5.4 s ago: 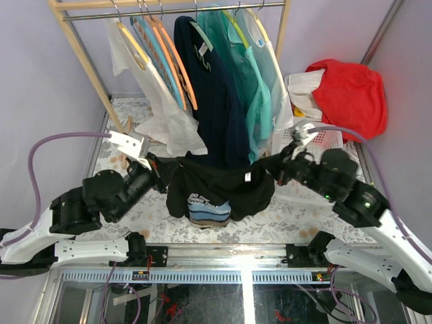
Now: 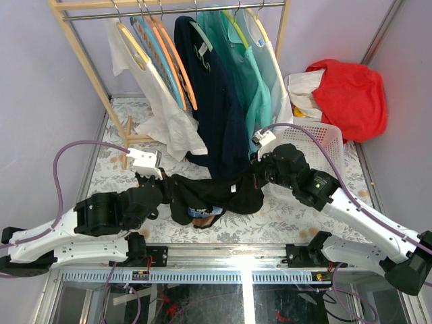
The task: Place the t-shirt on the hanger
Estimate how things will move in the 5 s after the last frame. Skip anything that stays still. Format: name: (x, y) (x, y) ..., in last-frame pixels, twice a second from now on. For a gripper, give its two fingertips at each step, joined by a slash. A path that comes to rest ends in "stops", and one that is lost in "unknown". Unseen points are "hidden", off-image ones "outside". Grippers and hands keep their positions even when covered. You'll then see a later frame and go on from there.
orange wavy hanger: (176, 62) (176, 62) (176, 62) (175, 62) (174, 61) (176, 61) (177, 61) (181, 61) (187, 61) stops
robot's left gripper: (173, 177)/(173, 177) (171, 168)/(171, 168) (176, 178)/(176, 178) (173, 177)/(173, 177) stops
robot's right gripper: (242, 173)/(242, 173) (235, 166)/(236, 165) (225, 150)/(237, 138) (186, 98)/(201, 87) (183, 92)/(199, 83) (187, 87)/(197, 81) (179, 81)/(193, 74) (180, 79)/(192, 73) (189, 63)/(202, 56) (192, 58)/(205, 50) (189, 72)/(201, 65)

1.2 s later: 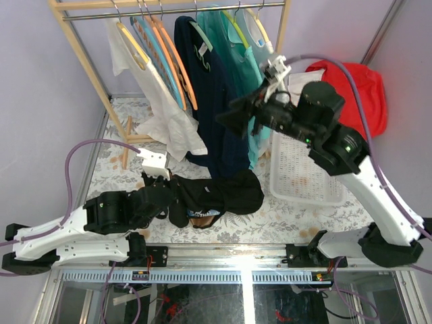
orange wavy hanger: (176, 62) (175, 61) (175, 61) (177, 61) (177, 61) (183, 61) (189, 60) (188, 59) (187, 57) (185, 57) (179, 56)
robot's left gripper: (175, 178)/(175, 178) (171, 177)/(171, 177) (168, 177)/(168, 177) (168, 178)/(168, 178) (170, 177)/(170, 177) (168, 178)/(168, 178) (169, 178)/(169, 178) (171, 177)/(171, 177) (169, 176)/(169, 176) stops
robot's right gripper: (215, 118)/(228, 105) (181, 98)/(197, 89) (185, 90)/(200, 81) (183, 84)/(197, 76) (179, 82)/(192, 75) (181, 77)/(192, 71) (193, 55)/(206, 48) (191, 60)/(204, 53) (181, 73)/(198, 63) (175, 70)/(192, 60) (171, 65)/(182, 58)

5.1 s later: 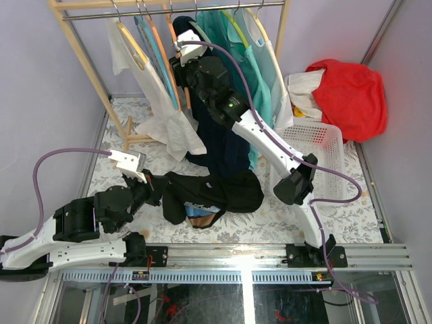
orange wavy hanger: (178, 55) (179, 57) (179, 59) (180, 59) (180, 57) (186, 59) (192, 59) (194, 58) (192, 57) (189, 57) (187, 59)
robot's right gripper: (171, 63)/(182, 56) (171, 62)/(183, 56) (171, 54)/(183, 47) (171, 51)/(183, 42) (174, 48)/(183, 39) (181, 45)/(181, 45) (184, 25)/(184, 25) (185, 35)/(209, 21) (190, 52)/(204, 44) (193, 56)/(195, 55) (189, 57)/(191, 55)

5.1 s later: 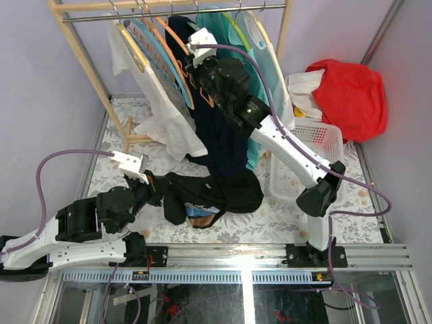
orange wavy hanger: (186, 59) (188, 61) (201, 75) (233, 110) (266, 144) (263, 177) (261, 211) (260, 206) (263, 203) (260, 205) (253, 200)
robot's left gripper: (168, 177)/(168, 177) (168, 177)/(168, 177) (168, 177)/(168, 177) (169, 178)/(169, 178) (169, 178)/(169, 178) (161, 172)/(161, 172) (161, 171)/(161, 171) (163, 170)/(163, 170) (166, 169)/(166, 169) (168, 168)/(168, 168) (170, 162)/(170, 162)
robot's right gripper: (186, 57)/(189, 55) (191, 57)/(193, 55) (205, 72)/(207, 70) (241, 109)/(244, 107) (292, 169)/(295, 167) (295, 212)/(296, 210) (282, 219)/(283, 218) (285, 211)/(287, 209) (286, 208)/(288, 207) (277, 213)/(278, 211) (271, 208)/(272, 207)

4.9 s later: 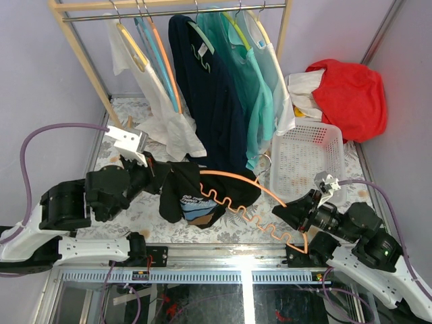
black printed t-shirt: (205, 192) (204, 184) (201, 179) (205, 179) (205, 185) (206, 187) (213, 187) (211, 190) (209, 191) (209, 187) (212, 176)
orange wavy hanger: (253, 201) (256, 192) (269, 189) (276, 187) (266, 185) (266, 186) (280, 186) (280, 187) (275, 193) (267, 193) (272, 174)
robot's left gripper: (170, 164)/(170, 164) (178, 150)/(178, 150) (162, 138)/(162, 138) (182, 112)/(182, 112) (195, 120)/(195, 120) (196, 122)/(196, 122) (202, 125)/(202, 125) (212, 128)/(212, 128) (209, 125)/(209, 125) (216, 125)/(216, 125) (214, 126)/(214, 126)
robot's right gripper: (272, 210)/(273, 208) (278, 206)/(279, 204) (296, 206)/(297, 203) (310, 205)/(311, 201) (295, 198)/(296, 196) (290, 199)/(291, 197) (307, 199)/(308, 197) (312, 200)/(313, 198) (301, 207)/(301, 204) (285, 203)/(286, 201) (292, 189)/(293, 186)

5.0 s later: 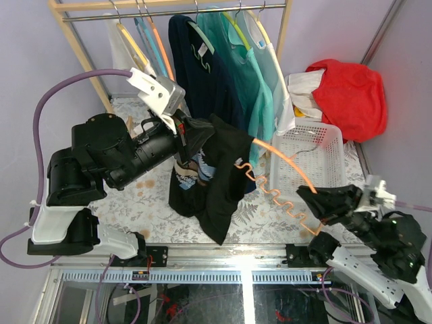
black printed t-shirt: (212, 175) (229, 174) (220, 179) (218, 179) (217, 179) (221, 172) (224, 166) (225, 168) (229, 172) (225, 182) (220, 192)
orange wavy hanger: (272, 172) (267, 172) (255, 174) (248, 171) (246, 168) (251, 158) (256, 153) (258, 157) (261, 162) (257, 172) (252, 183)
robot's left gripper: (213, 126)/(213, 126) (208, 122)/(208, 122) (217, 124)/(217, 124) (220, 126)/(220, 126) (217, 126)/(217, 126) (217, 127)/(217, 127) (219, 129)/(219, 129) (203, 125)/(212, 132) (202, 118)/(223, 136) (208, 126)/(227, 146) (212, 144)/(228, 165)
robot's right gripper: (296, 188)/(298, 186) (293, 185)/(295, 183) (277, 185)/(279, 183) (277, 179)/(278, 177) (268, 178)/(269, 176) (278, 166)/(279, 164) (277, 165)/(279, 162) (287, 171)/(288, 168) (284, 175)/(285, 172) (275, 184)/(276, 181) (277, 190)/(278, 188)

